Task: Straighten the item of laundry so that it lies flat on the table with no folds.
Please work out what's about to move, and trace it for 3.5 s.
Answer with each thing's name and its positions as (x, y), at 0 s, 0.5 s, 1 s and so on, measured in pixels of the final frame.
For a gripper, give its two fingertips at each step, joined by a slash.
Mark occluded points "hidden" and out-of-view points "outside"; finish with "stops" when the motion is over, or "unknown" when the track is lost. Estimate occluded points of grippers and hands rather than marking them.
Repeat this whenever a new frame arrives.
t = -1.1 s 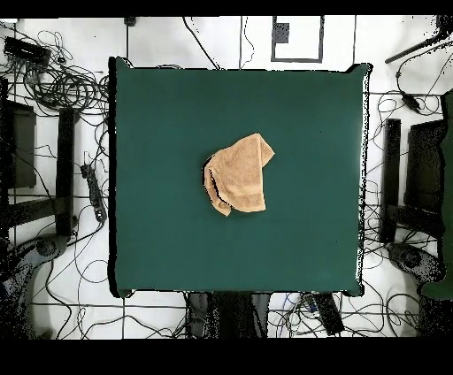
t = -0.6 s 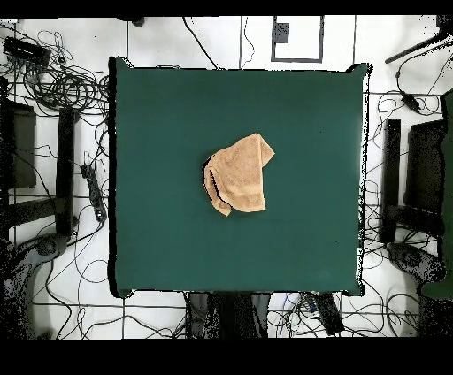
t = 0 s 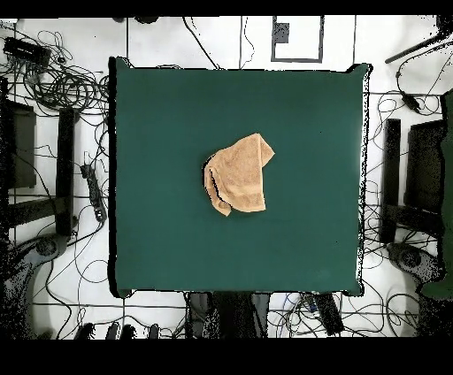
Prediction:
gripper: (120, 324)/(150, 326) (120, 315)/(147, 315) (117, 293)/(142, 293) (119, 292)/(143, 292) (121, 294)/(144, 295) (125, 294)/(148, 295) (128, 294)/(151, 296) (119, 298)/(142, 300)

